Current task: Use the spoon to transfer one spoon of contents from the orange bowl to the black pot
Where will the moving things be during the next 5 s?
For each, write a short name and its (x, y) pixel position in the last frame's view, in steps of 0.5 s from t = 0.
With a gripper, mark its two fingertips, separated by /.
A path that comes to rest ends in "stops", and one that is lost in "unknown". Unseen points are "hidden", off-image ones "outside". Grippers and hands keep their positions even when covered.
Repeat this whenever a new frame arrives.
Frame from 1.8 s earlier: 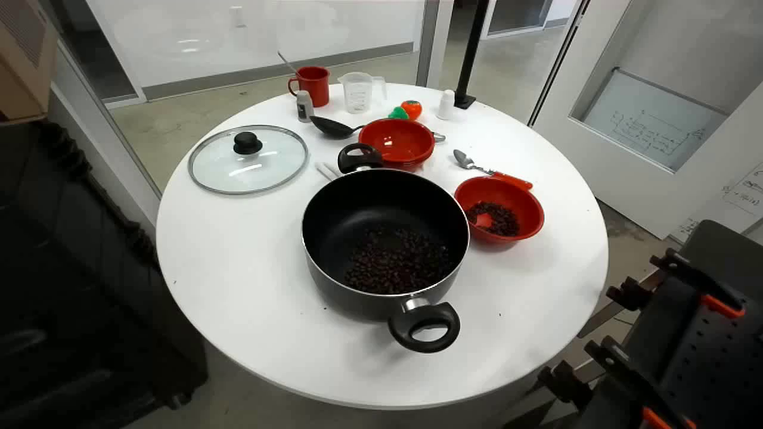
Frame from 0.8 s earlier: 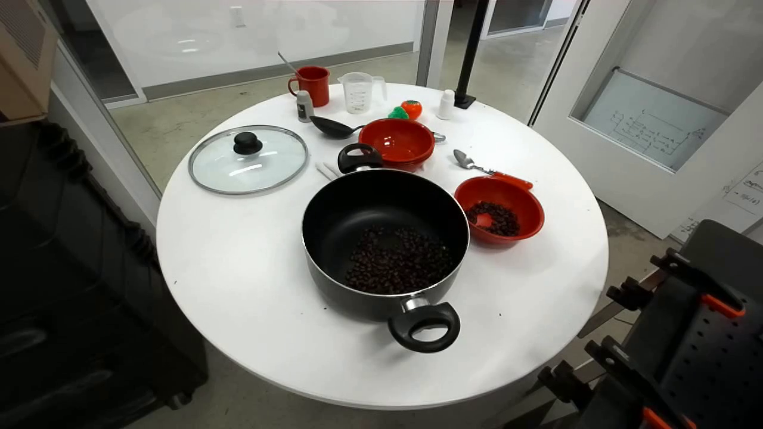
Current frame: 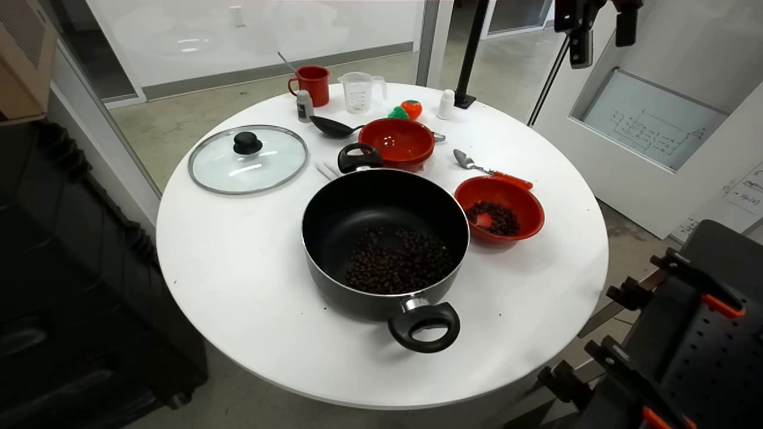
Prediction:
gripper: (626, 46)/(584, 68) (636, 42)/(607, 77) (597, 37)/(581, 72) (588, 41)/(575, 74) (569, 57)/(565, 89) (564, 101)/(562, 126) (554, 123)/(552, 147) (542, 139)/(541, 163) (533, 154)/(533, 178) (531, 164)/(530, 188) (533, 173)/(532, 186)

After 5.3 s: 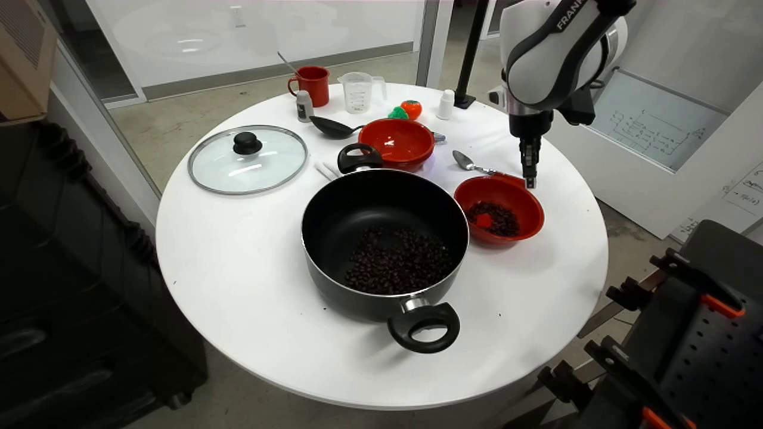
metal spoon with orange handle: (491, 170) (491, 170) (491, 167) (495, 152) (506, 121) (514, 112) (525, 124) (544, 146) (554, 163) (550, 173) (547, 182)
gripper: (532, 174)/(532, 187) (528, 177)/(528, 192) (525, 179)/(525, 184) (530, 165)/(529, 170) (544, 131)/(542, 136) (558, 103)/(558, 109) (566, 117)/(570, 125) (588, 135)/(593, 143) (608, 128)/(614, 137) (600, 131)/(607, 140) (588, 136)/(595, 144)

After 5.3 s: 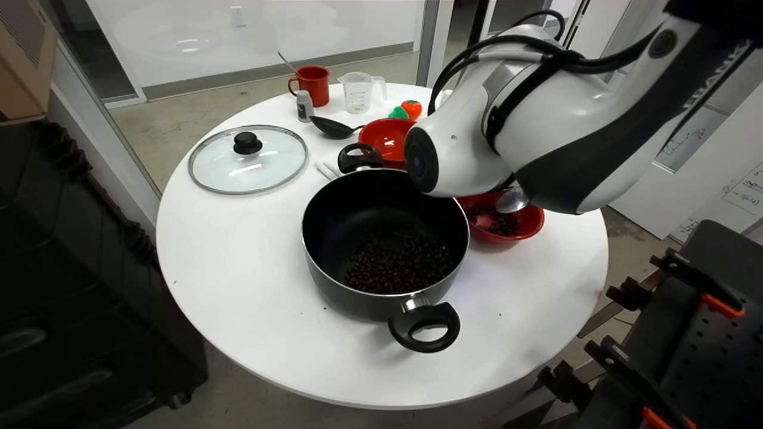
metal spoon with orange handle: (545, 187) (540, 194) (535, 202) (527, 205) (532, 191) (530, 178) (527, 182) (528, 198) (529, 215) (528, 222) (527, 224)
gripper: (583, 144)/(590, 152) (573, 163)/(580, 171) (568, 166)/(575, 174) (562, 170)/(569, 178) (574, 158)/(580, 167) (593, 144)/(599, 153) (591, 143)/(598, 152) (577, 148)/(585, 157) (573, 155)/(580, 163) (567, 164)/(575, 173) (562, 177)/(570, 185)

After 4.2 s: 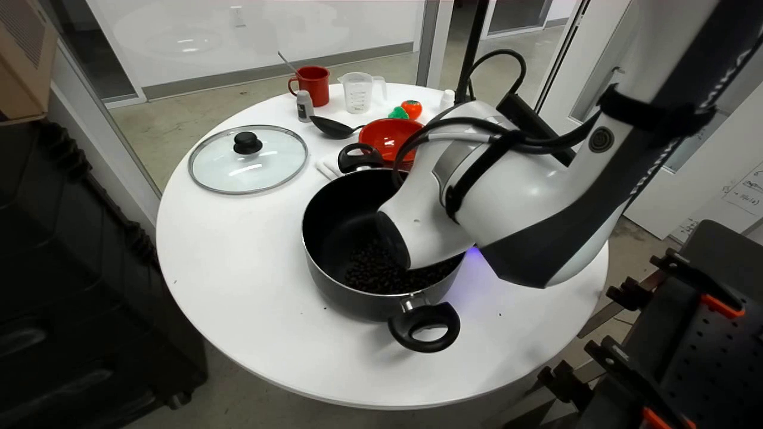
metal spoon with orange handle: (529, 222) (528, 223) (526, 224) (521, 224) (519, 223) (516, 222) (511, 224) (514, 221) (520, 218) (525, 215) (527, 207)
gripper: (570, 158)/(578, 166) (565, 169)/(573, 177) (562, 183)/(570, 192) (561, 195)/(567, 204) (557, 195)/(563, 202) (552, 196)/(558, 203) (542, 198)/(549, 205) (546, 196)/(553, 202) (559, 194)/(566, 200) (564, 187)/(572, 194) (567, 179)/(575, 186)

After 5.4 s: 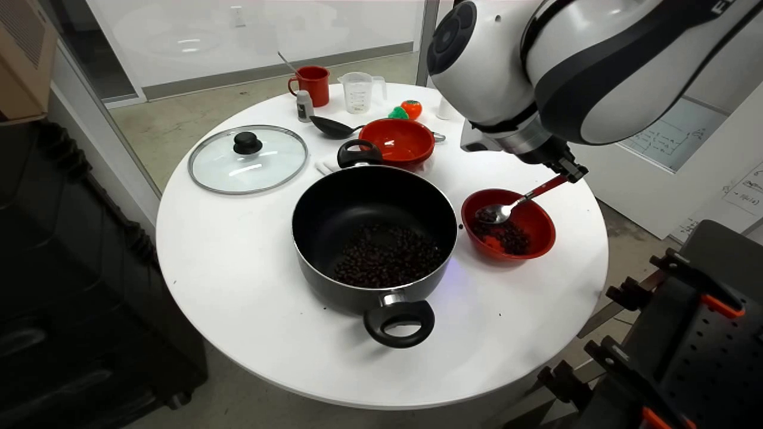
metal spoon with orange handle: (526, 198) (520, 181) (513, 173) (506, 167) (494, 164) (475, 168) (463, 175) (473, 174) hidden hidden (465, 155)
gripper: (565, 170)/(572, 176) (560, 153)/(567, 159) (552, 145)/(560, 152) (545, 136)/(552, 143) (540, 127)/(548, 134) (518, 128)/(527, 135) (509, 131)/(517, 140) (518, 138)/(525, 148) (498, 145)/(506, 156) (490, 142)/(497, 155) (510, 130)/(514, 142)

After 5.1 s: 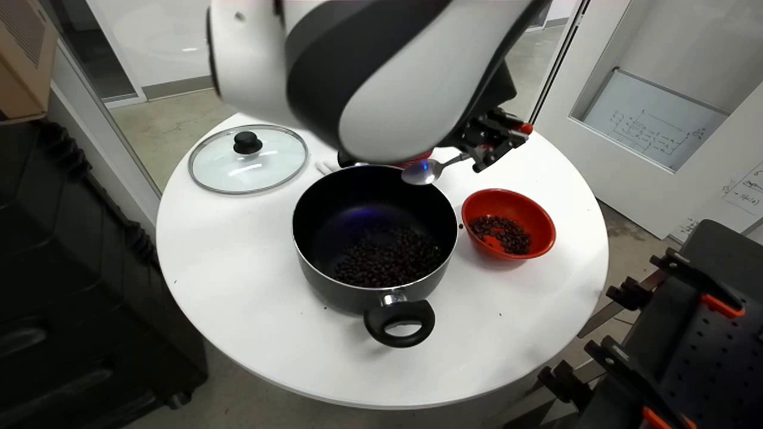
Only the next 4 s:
metal spoon with orange handle: (465, 155) (499, 125) (536, 123) (511, 148) (501, 161) (495, 172) (488, 183) stops
gripper: (515, 126)/(519, 138) (553, 107)/(555, 116) (584, 118)/(584, 125) (554, 152)/(553, 158) (539, 171)/(538, 177) (530, 186)/(529, 191) (526, 187)/(526, 194) (525, 179)/(525, 199) (525, 148)/(520, 171)

